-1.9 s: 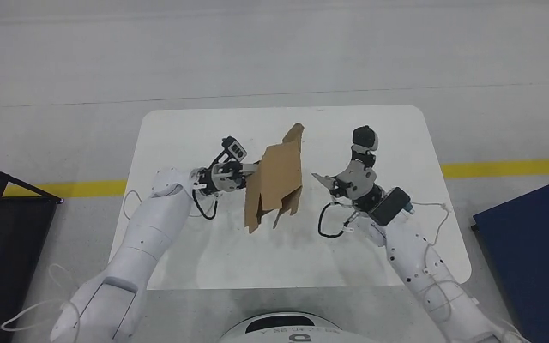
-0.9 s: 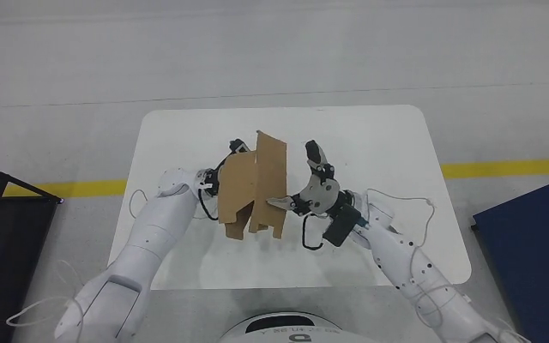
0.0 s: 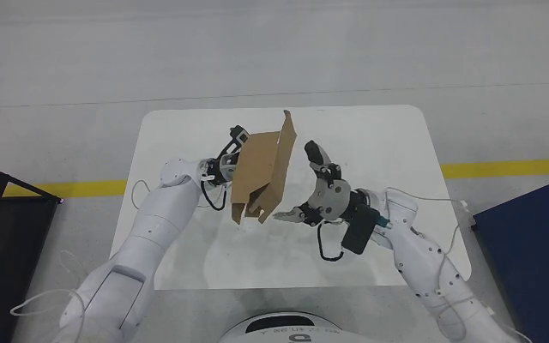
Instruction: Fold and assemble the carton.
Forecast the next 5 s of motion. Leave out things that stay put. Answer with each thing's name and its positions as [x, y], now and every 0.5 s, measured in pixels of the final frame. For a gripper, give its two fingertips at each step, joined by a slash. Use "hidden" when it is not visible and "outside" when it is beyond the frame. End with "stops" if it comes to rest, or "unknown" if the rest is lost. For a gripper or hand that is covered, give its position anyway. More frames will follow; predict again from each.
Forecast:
brown cardboard carton: [262, 169] [263, 171] [258, 171] [258, 171] [261, 170] [265, 171] [263, 175] [269, 174] [275, 175] [281, 175] [283, 178]
robot's left gripper: [275, 160]/[275, 160] [276, 161]/[275, 161] [276, 161]/[276, 161] [276, 163]/[276, 163] [278, 162]/[277, 162] [274, 164]/[273, 164] [271, 164]/[271, 164] [274, 164]/[274, 164] [281, 169]/[281, 169] [280, 172]/[280, 172] [283, 174]/[283, 174]
robot's right gripper: [274, 219]/[306, 145] [267, 215]/[296, 142] [264, 201]/[294, 134] [259, 206]/[289, 138] [265, 193]/[300, 129] [269, 197]/[307, 132] [269, 208]/[309, 140] [270, 210]/[312, 140] [272, 215]/[306, 150] [270, 199]/[305, 141] [270, 211]/[309, 146]

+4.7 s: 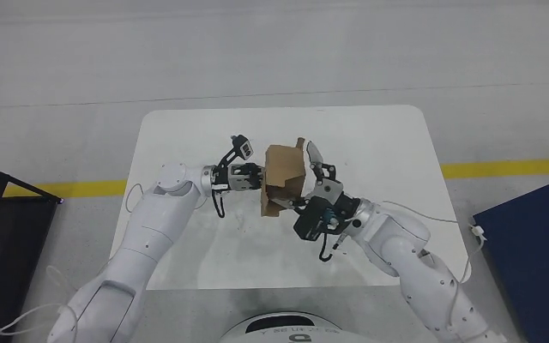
brown cardboard carton: [284, 176] [282, 179] [280, 183] [279, 179] [279, 171] [279, 167] [281, 168] [282, 169] [282, 167] [279, 164] [272, 149]
robot's left gripper: [283, 174]/[282, 173] [283, 176]/[283, 175] [283, 177]/[283, 177] [283, 177]/[283, 177] [281, 170]/[281, 170] [284, 167]/[283, 166] [283, 169]/[283, 169] [283, 169]/[283, 169] [283, 169]/[283, 169] [278, 162]/[278, 162] [269, 148]/[269, 147]
robot's right gripper: [271, 200]/[306, 142] [280, 215]/[324, 145] [272, 207]/[309, 142] [272, 194]/[310, 135] [270, 215]/[306, 147] [269, 215]/[293, 157] [270, 205]/[304, 144] [271, 195]/[305, 136] [270, 194]/[303, 136] [271, 194]/[310, 133] [267, 210]/[300, 141]

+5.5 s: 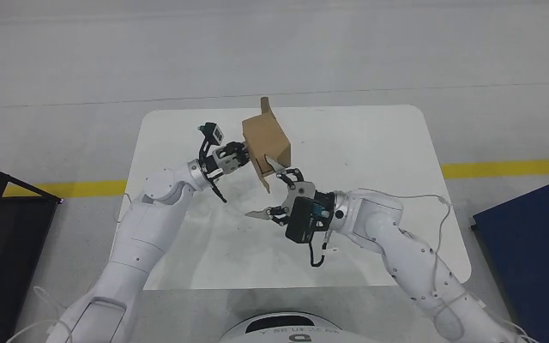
robot's right gripper: [246, 217]/[264, 155] [244, 205]/[263, 149] [247, 187]/[260, 151] [257, 166]/[272, 138] [261, 166]/[290, 125] [264, 164]/[306, 115] [264, 164]/[306, 116] [263, 165]/[304, 118] [263, 167]/[302, 120] [266, 165]/[307, 120] [280, 170]/[320, 121]

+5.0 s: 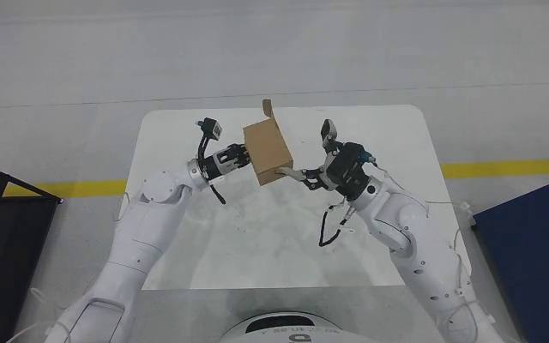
brown cardboard carton: [268, 147] [271, 129] [265, 155] [266, 166] [266, 166] [275, 173] [284, 176] [284, 176] [287, 177] [290, 172] [292, 175]
robot's left gripper: [265, 144]/[265, 143] [256, 121]/[256, 121] [266, 144]/[281, 146] [257, 139]/[272, 141] [235, 160]/[257, 162] [257, 162]/[276, 166] [261, 159]/[281, 165] [268, 172]/[279, 175] [275, 174]/[275, 175] [267, 165]/[291, 169] [233, 161]/[259, 157]
robot's right gripper: [280, 170]/[320, 121] [299, 160]/[348, 117] [308, 156]/[360, 117] [290, 173]/[331, 128] [281, 175]/[316, 136] [281, 174]/[316, 135] [281, 174]/[316, 135] [281, 174]/[316, 135] [281, 174]/[316, 135] [281, 174]/[316, 135] [295, 168]/[336, 137]

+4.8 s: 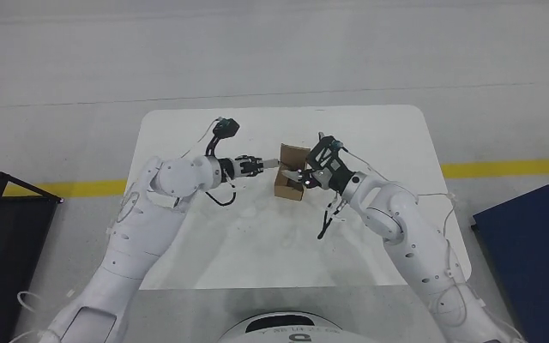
brown cardboard carton: [292, 175] [292, 175] [291, 176] [289, 180] [291, 182] [292, 184] [293, 184] [293, 186] [293, 188] [293, 188] [287, 186]
robot's left gripper: [247, 165]/[280, 164] [228, 158]/[242, 155] [228, 161]/[241, 158] [227, 160]/[241, 157] [230, 168]/[250, 168] [241, 157]/[269, 157] [252, 159]/[283, 161] [260, 174]/[292, 180] [262, 180]/[294, 189] stops
robot's right gripper: [281, 174]/[317, 136] [305, 167]/[340, 152] [295, 176]/[324, 164] [298, 172]/[299, 171] [285, 172]/[305, 156] [299, 204]/[328, 163] [301, 200]/[332, 168] [295, 213]/[319, 175] [307, 204]/[334, 168] [297, 203]/[321, 169] [298, 192]/[313, 172]

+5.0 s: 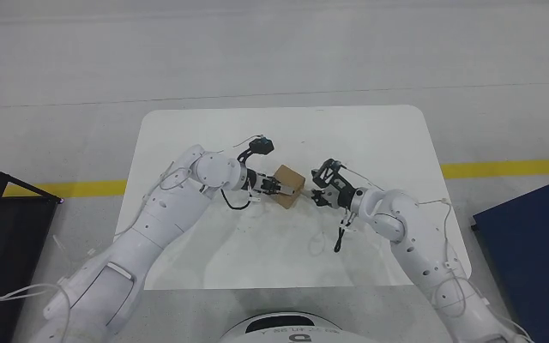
robot's left gripper: [262, 183]/[294, 192] [259, 174]/[290, 180] [256, 176]/[287, 180] [257, 177]/[287, 181] [256, 171]/[284, 171] [240, 155]/[266, 152] stops
robot's right gripper: [298, 192]/[313, 172] [298, 196]/[316, 170] [292, 197]/[307, 173] [289, 194]/[304, 171] [293, 196]/[313, 162] [306, 199]/[313, 149] [293, 200]/[292, 154] [285, 189]/[284, 170] [288, 183]/[289, 171] [288, 201]/[292, 171] [287, 200]/[297, 156]

